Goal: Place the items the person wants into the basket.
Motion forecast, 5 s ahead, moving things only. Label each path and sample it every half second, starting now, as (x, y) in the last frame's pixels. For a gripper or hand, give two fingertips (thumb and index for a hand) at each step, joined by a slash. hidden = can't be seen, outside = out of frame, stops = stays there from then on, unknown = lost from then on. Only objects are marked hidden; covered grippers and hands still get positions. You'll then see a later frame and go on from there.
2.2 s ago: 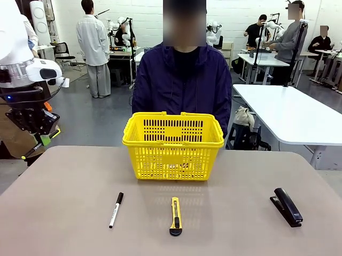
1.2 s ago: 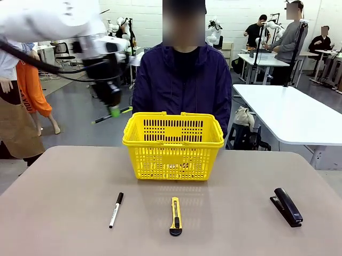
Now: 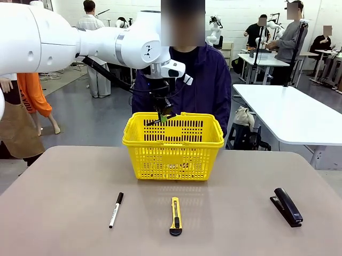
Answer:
black and yellow highlighter pen: (161, 120) (162, 123) (163, 126) (165, 140) (163, 164) stops
robot's left gripper: (163, 121)/(162, 120) (163, 122)/(162, 120) (164, 126)/(163, 125) (165, 141)/(164, 139) (169, 143)/(162, 132) (169, 142)/(163, 133) (170, 142)/(162, 130) (167, 132)/(159, 120) (130, 121)/(118, 106) (112, 131)/(98, 115) (113, 131)/(100, 115)

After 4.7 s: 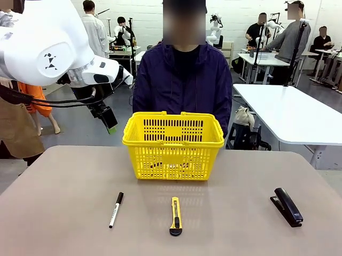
person's hand: outside outside outside outside outside outside outside (157, 90)/(161, 93) (174, 112)/(171, 123) (174, 140)/(174, 155) (174, 147)/(175, 165)
robot's left gripper: (111, 132)/(98, 117) (113, 130)/(100, 115) (94, 118)/(85, 108) outside/(9, 93) outside outside outside stops

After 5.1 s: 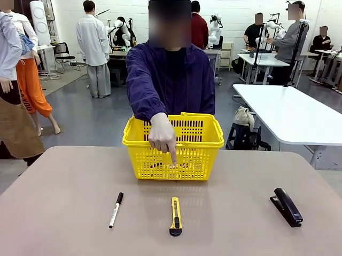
person's hand: (174, 148)/(175, 165) (173, 148)/(175, 165) (173, 148)/(174, 165) (174, 147)/(175, 165) (176, 146)/(177, 164) (176, 147)/(176, 165) outside outside (158, 100)/(155, 105) outside outside
robot's left gripper: outside (46, 104)/(44, 92) (107, 154)/(86, 142) (121, 161)/(98, 151) (122, 164)/(98, 153) (138, 171)/(113, 161) (181, 202)/(151, 190) (195, 218)/(166, 211) (196, 211)/(167, 206) (190, 210)/(163, 206) (189, 215)/(162, 211)

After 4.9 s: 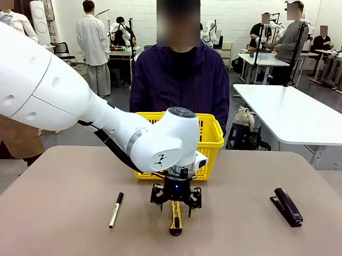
yellow utility knife: (176, 217) (176, 217) (176, 217) (176, 217) (177, 217) (170, 185) (168, 146) (176, 122) (176, 119) stops
robot's left gripper: (189, 214)/(162, 211) (190, 215)/(163, 212) (184, 218)/(170, 217) (180, 219)/(175, 218) (182, 218)/(174, 217) (179, 202)/(171, 200) (176, 139)/(168, 136) (179, 124)/(174, 122) (178, 122)/(174, 119) stops

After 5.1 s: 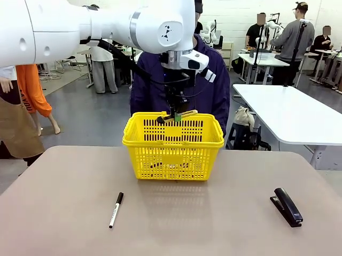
yellow utility knife: (176, 117) (170, 123) (164, 133) (163, 139) (168, 172) stops
robot's left gripper: (177, 120)/(174, 117) (169, 125)/(167, 121) (163, 136)/(162, 133) (162, 142)/(161, 139) (164, 143)/(160, 133) (165, 142)/(160, 131) (164, 138)/(159, 126) (144, 116)/(133, 102) (91, 133)/(77, 116) (89, 137)/(76, 120) (90, 136)/(76, 119)

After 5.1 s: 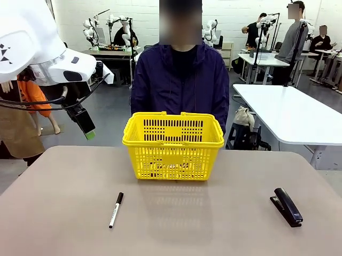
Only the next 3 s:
robot's left gripper: (90, 136)/(76, 119) (75, 129)/(65, 114) outside outside outside stops

